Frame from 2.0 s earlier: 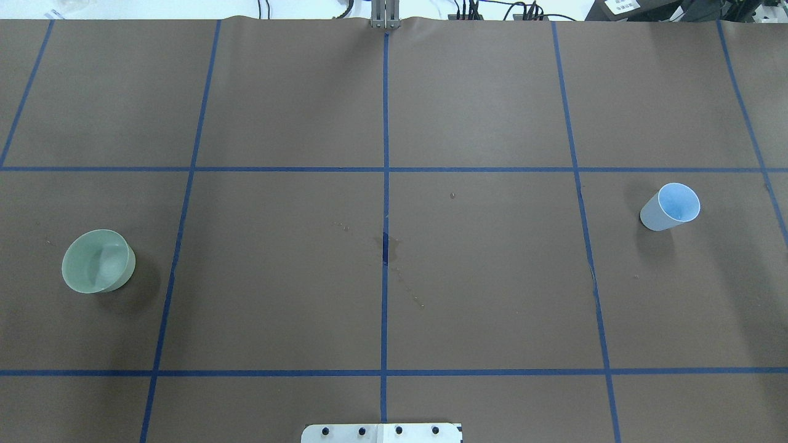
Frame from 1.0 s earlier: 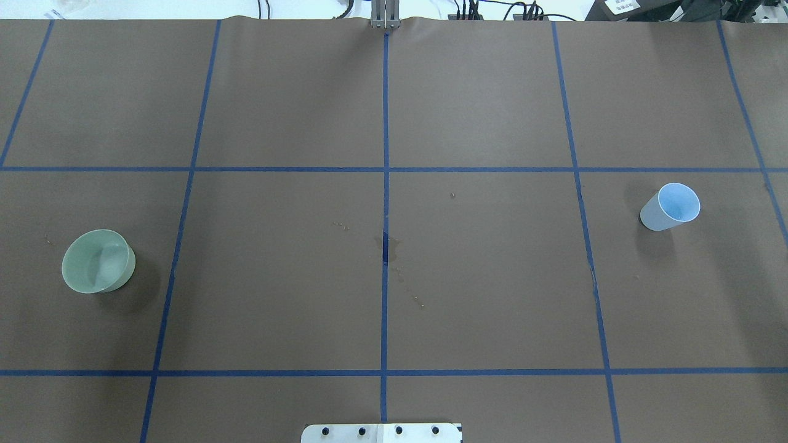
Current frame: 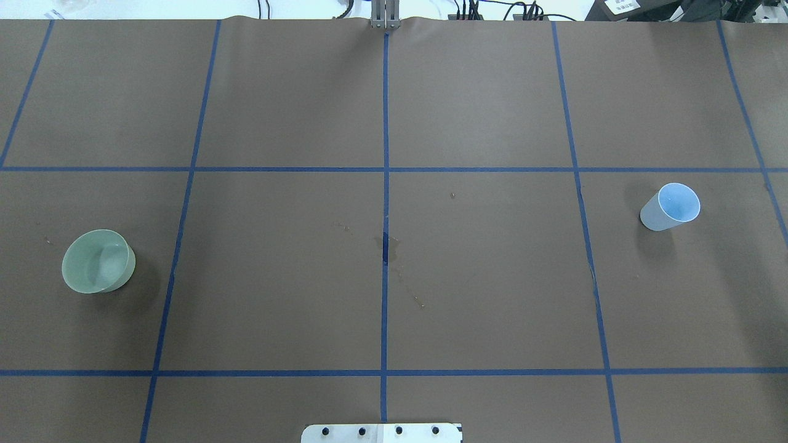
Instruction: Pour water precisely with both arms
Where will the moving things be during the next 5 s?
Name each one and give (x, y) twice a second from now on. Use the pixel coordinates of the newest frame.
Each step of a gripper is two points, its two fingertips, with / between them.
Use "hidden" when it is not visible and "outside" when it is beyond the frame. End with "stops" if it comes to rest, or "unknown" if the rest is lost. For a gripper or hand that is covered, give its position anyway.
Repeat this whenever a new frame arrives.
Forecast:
pale green bowl: (98, 261) (98, 261) (98, 261) (100, 260) (107, 259) (120, 256) (169, 225) (289, 212) (381, 220) (397, 230) (400, 234)
robot's left gripper: outside outside/(8, 178) (37, 220)/(79, 227) (59, 245)/(94, 253) (81, 251)/(82, 252) (94, 250)/(95, 251) (138, 221)/(139, 221) (248, 206)/(249, 206) (357, 218)/(359, 218) (372, 230)/(374, 230) (368, 229)/(377, 230)

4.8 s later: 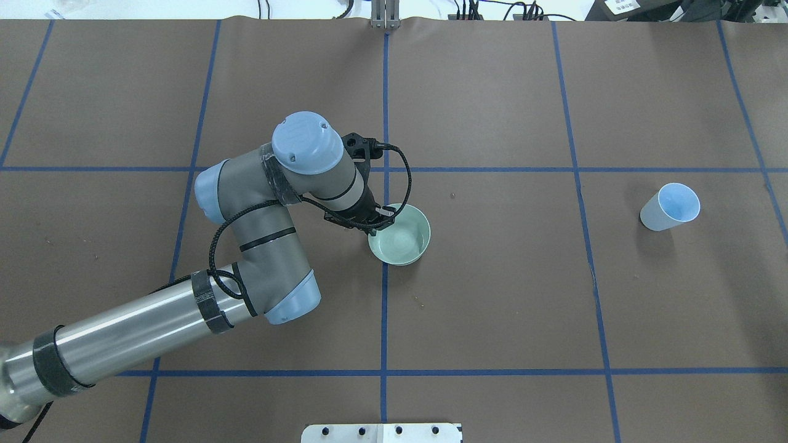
robot's left gripper: (372, 231)/(373, 231) (362, 221)/(386, 223) (302, 186)/(351, 188) (105, 146)/(156, 163) outside outside outside outside outside stops
robot's right gripper: outside outside outside outside (759, 182)/outside (696, 191)/(754, 201) (684, 194)/(742, 213) (665, 199)/(718, 222) (639, 197)/(687, 219) (639, 211)/(685, 235) (637, 213)/(681, 237)

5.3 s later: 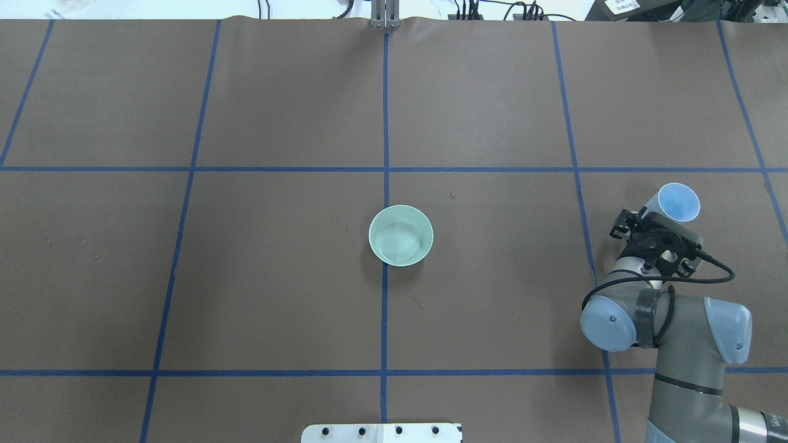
light blue cup: (670, 207) (674, 204) (675, 203) (675, 202) (677, 200) (682, 188) (681, 169) (660, 151) (630, 136) (591, 138) (532, 165)
robot's right gripper: (645, 211)/(690, 235) (655, 200)/(699, 225) (647, 191)/(689, 217) (655, 189)/(696, 214) (660, 188)/(699, 212) (669, 177)/(701, 196) (667, 157)/(701, 176) (640, 143)/(676, 159) (605, 132)/(643, 139) (564, 140)/(602, 136) (510, 176)/(543, 159)

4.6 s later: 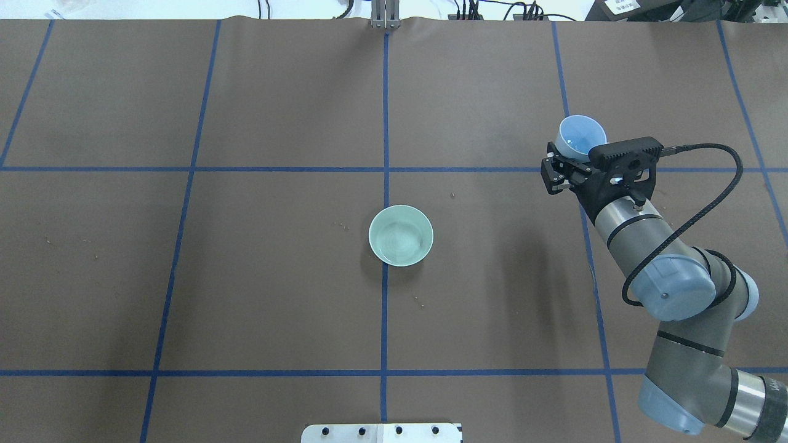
light blue cup: (577, 141) (516, 173) (481, 201) (446, 222) (435, 227) (432, 229) (431, 229) (432, 230) (427, 230) stops
robot's right gripper: (549, 148)/(586, 140) (494, 188)/(525, 168) (454, 229)/(480, 204) (426, 246)/(451, 221) (424, 250)/(448, 224) (423, 250)/(447, 224) (421, 253)/(445, 226) stops

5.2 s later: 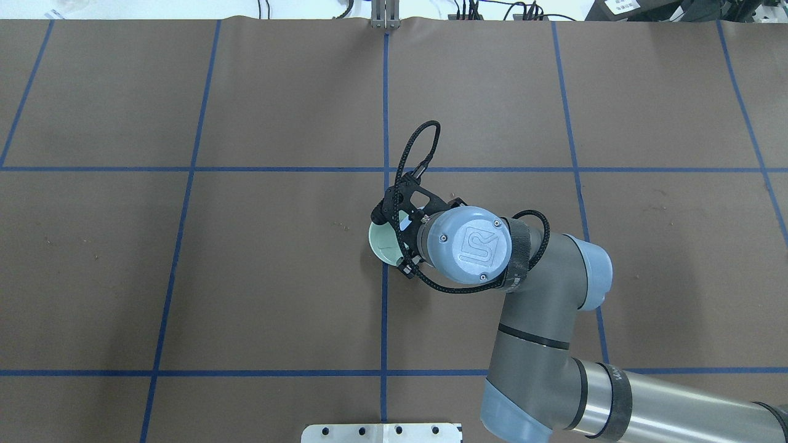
light blue cup: (424, 226) (418, 216) (421, 193) (445, 168) (485, 141) (531, 123) (618, 131) (690, 154) (703, 167) (717, 181) (717, 182)
robot's right gripper: (414, 253)/(437, 225) (401, 238)/(427, 212) (402, 209)/(433, 188) (423, 170)/(459, 162) (466, 132)/(503, 133) (534, 116)/(570, 125) (621, 125)/(655, 140) (676, 147)/(710, 162) (701, 163)/(736, 176) (699, 165)/(740, 181) (694, 165)/(741, 182)

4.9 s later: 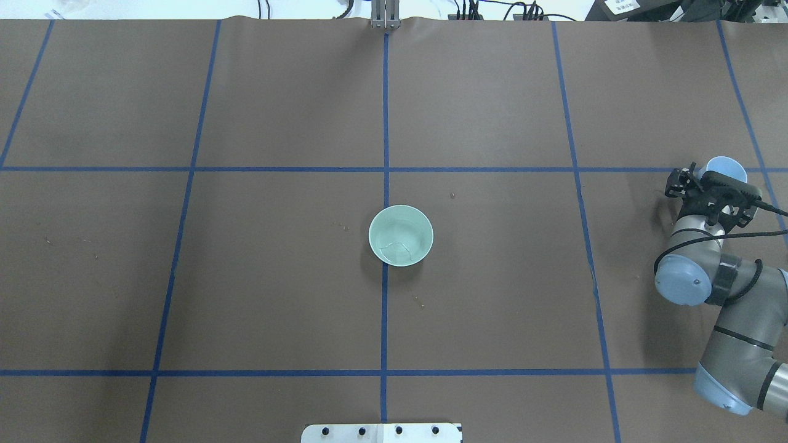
robot's right gripper: (695, 165)/(742, 183) (692, 167)/(738, 184) (700, 175)/(747, 193) (688, 183)/(735, 201) (692, 196)/(740, 213) (676, 204)/(724, 221) (649, 201)/(696, 218) (593, 194)/(639, 208) (589, 147)/(639, 155) (653, 101)/(710, 99) (725, 87)/(782, 75)

